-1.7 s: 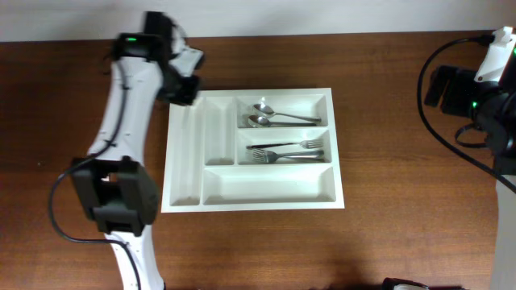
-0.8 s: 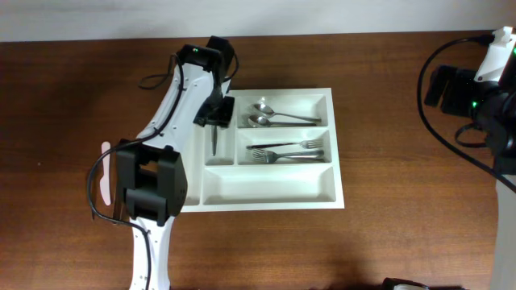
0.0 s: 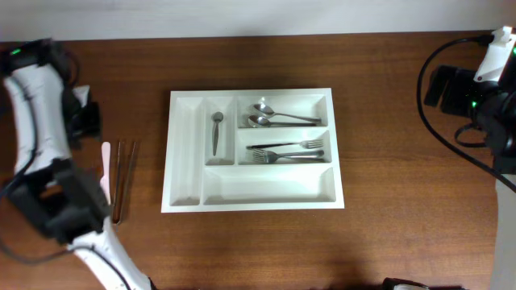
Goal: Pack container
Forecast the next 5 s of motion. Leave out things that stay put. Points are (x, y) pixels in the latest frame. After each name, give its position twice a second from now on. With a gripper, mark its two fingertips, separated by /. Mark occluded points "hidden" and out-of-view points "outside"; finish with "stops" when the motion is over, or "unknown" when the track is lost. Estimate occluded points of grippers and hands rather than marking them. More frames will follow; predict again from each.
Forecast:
small metal teaspoon: hidden (93, 193) (91, 195) (89, 196) (88, 195) (87, 194) (99, 153) (176, 121) (219, 132) (223, 141) (223, 141)
robot's left gripper: (90, 143)/(107, 139) (66, 168)/(84, 163) (68, 166)/(88, 163) (81, 178)/(98, 176) (88, 180)/(94, 179) (91, 179)/(91, 179) (89, 135)/(89, 135) (206, 98)/(206, 98) (221, 123)/(226, 124) (160, 98)/(191, 105) (55, 124)/(93, 120)

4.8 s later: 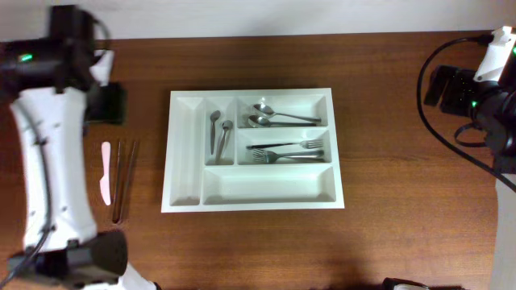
pale pink plastic knife: (106, 173) (106, 173) (106, 173) (104, 174) (103, 174) (103, 161) (139, 106) (221, 131) (252, 179) (238, 183) (245, 185)
robot's left gripper: (87, 111)/(120, 111) (73, 157)/(104, 151) (91, 166)/(115, 162) (96, 166)/(115, 164) (105, 169)/(111, 169) (99, 161)/(101, 161) (146, 93)/(148, 93) (246, 127)/(247, 130) (262, 181)/(262, 183) (247, 150)/(251, 186) (177, 115)/(205, 150)

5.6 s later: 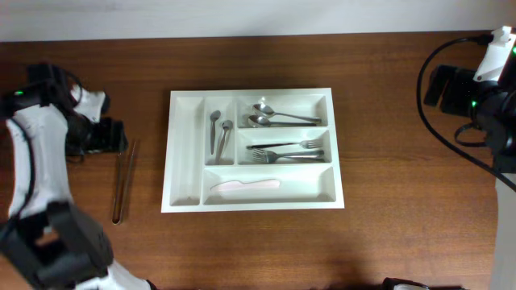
metal tongs: (123, 182) (123, 182) (123, 184) (131, 173) (167, 145) (190, 134) (188, 140) (189, 151) stops
robot's left gripper: (102, 149)/(132, 146) (113, 177)/(136, 174) (119, 179)/(129, 178) (137, 171)/(140, 171) (175, 130)/(179, 130) (193, 116)/(196, 117) (188, 129)/(200, 131) (160, 114)/(199, 117) (74, 94)/(122, 87) (69, 96)/(117, 88) (69, 96)/(117, 88)
robot's right gripper: (433, 75)/(487, 84) (433, 75)/(487, 84) (433, 75)/(487, 84) (433, 75)/(487, 84) (433, 75)/(487, 84) (433, 75)/(487, 84) (433, 75)/(487, 84) (433, 75)/(487, 84) (433, 75)/(487, 84) (433, 75)/(487, 84) (417, 90)/(477, 92)

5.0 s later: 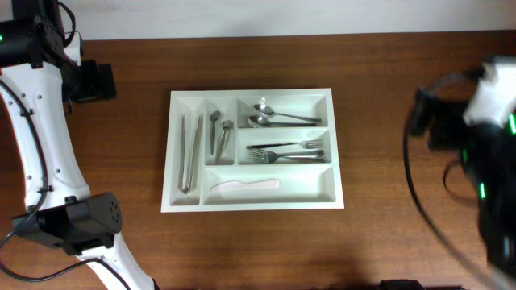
robot's left gripper: (69, 96)/(117, 88) (69, 96)/(117, 88) (69, 96)/(117, 88) (69, 96)/(117, 88) (70, 96)/(117, 88) (50, 67)/(109, 59) (101, 141)/(153, 140) (128, 171)/(173, 172) (134, 182)/(177, 183) stops
robot's right gripper: (421, 94)/(481, 97) (389, 184)/(437, 189) (375, 195)/(418, 199) stops

